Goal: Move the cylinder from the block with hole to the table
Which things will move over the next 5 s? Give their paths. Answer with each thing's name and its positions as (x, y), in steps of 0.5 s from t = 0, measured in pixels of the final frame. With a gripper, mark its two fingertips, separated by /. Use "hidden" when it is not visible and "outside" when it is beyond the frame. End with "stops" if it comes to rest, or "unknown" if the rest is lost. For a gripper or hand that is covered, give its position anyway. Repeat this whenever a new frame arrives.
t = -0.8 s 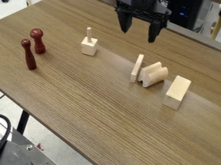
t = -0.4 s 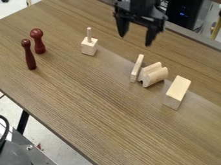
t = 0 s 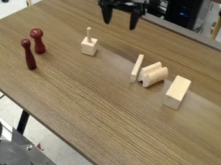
thin wooden cylinder: (89, 38) (89, 38) (89, 38) (89, 38) (89, 38) (86, 38) (86, 38) (86, 38) (85, 37) (85, 37) (91, 25)
black robot gripper: (107, 24)/(132, 30) (97, 24)/(121, 30) (87, 25)/(110, 30) (77, 26)/(100, 31) (75, 24)/(94, 28) (83, 27)/(89, 28) (81, 25)/(93, 27) (75, 26)/(97, 30) (77, 29)/(92, 32) (80, 32)/(86, 34) (86, 20)/(92, 21)

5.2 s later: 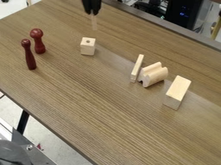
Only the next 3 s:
thin wooden cylinder: (94, 19) (105, 24) (106, 40) (104, 52) (100, 62) stops
black robot gripper: (89, 14)/(95, 15) (101, 17)/(108, 18) (104, 32)/(111, 34) (103, 43)/(112, 45) (98, 49)/(112, 52) (97, 44)/(120, 46) (96, 28)/(120, 28)

